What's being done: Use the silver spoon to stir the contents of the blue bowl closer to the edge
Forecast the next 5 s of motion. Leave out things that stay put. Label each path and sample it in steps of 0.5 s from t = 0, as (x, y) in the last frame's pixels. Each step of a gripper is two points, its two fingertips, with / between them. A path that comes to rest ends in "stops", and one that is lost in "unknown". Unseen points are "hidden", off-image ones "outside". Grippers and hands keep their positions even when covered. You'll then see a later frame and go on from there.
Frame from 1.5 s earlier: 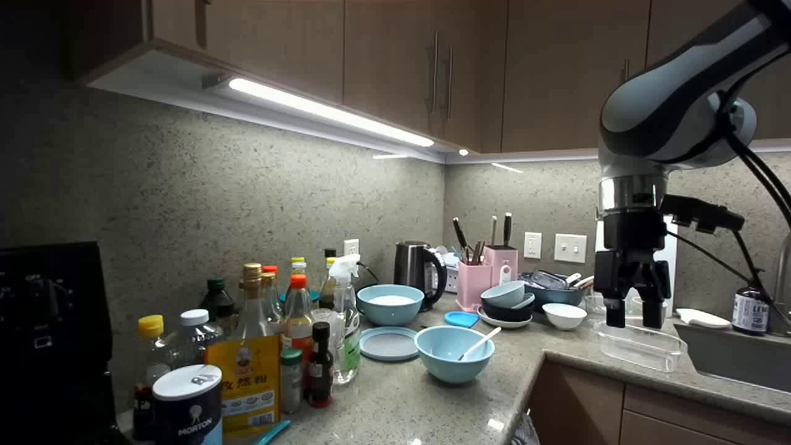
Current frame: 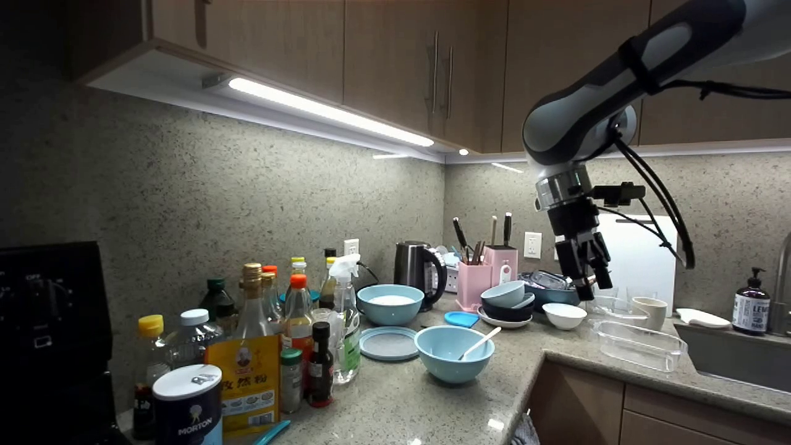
gripper: (607, 289)/(588, 300) (602, 293)/(582, 304) (579, 311)/(558, 324) (569, 313)/(550, 326) (553, 321)/(548, 331) (543, 327)/(541, 335) (519, 333)/(522, 346) (511, 328)/(524, 340) (516, 329)/(529, 338) (514, 330)/(527, 338) (499, 316)/(515, 328)

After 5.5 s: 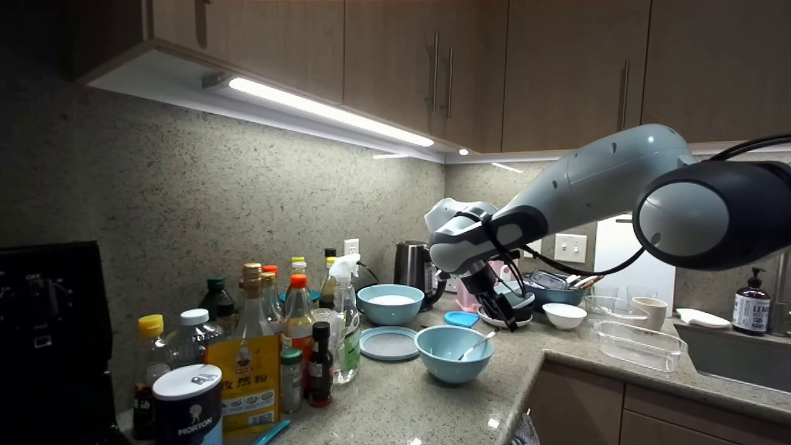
silver spoon: (476, 347) (476, 347) (473, 350) (461, 349) (448, 341) (427, 328) (433, 331) (446, 339) (454, 344) stops
light blue bowl: (454, 354) (454, 354) (452, 354) (450, 354) (449, 354) (436, 346) stops
gripper: (497, 317)/(514, 329) (484, 328)/(502, 340) (489, 339)/(500, 347) (491, 339)/(493, 341) (476, 324)/(477, 325) (456, 299)/(457, 300) (466, 292)/(467, 294) (479, 299)/(481, 300) (468, 300)/(474, 304) (456, 282)/(466, 299) (451, 281)/(463, 303)

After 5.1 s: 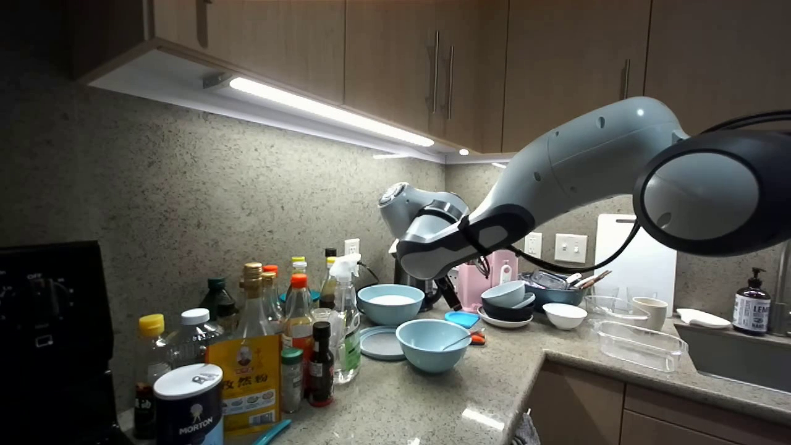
silver spoon: (454, 344) (454, 344) (454, 344) (454, 344) (454, 344) (442, 338) (431, 340) (442, 327) (442, 339) (422, 338) (423, 337)
light blue bowl: (433, 345) (433, 345) (433, 345) (433, 345) (433, 345) (432, 345) (423, 346) (423, 346) (423, 346) (410, 345) (409, 345)
gripper: (447, 284)/(458, 307) (472, 299)/(474, 323) (476, 302)/(476, 327) (481, 322)/(479, 344) (482, 333)/(482, 343) (481, 338)/(481, 339) (468, 338)/(468, 340) (470, 316)/(470, 319) (471, 324)/(471, 327) (443, 333)/(444, 335) (445, 321)/(445, 323)

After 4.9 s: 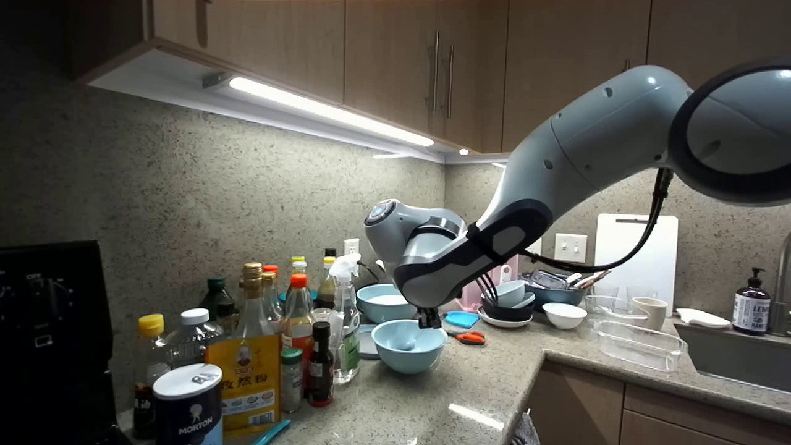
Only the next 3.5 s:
silver spoon: (415, 337) (442, 337) (434, 345) stops
gripper: (437, 323)/(437, 325) (476, 324)/(476, 327) (466, 338)/(466, 341) (437, 335)/(437, 338) (423, 308)/(423, 310) (439, 300)/(437, 310) stops

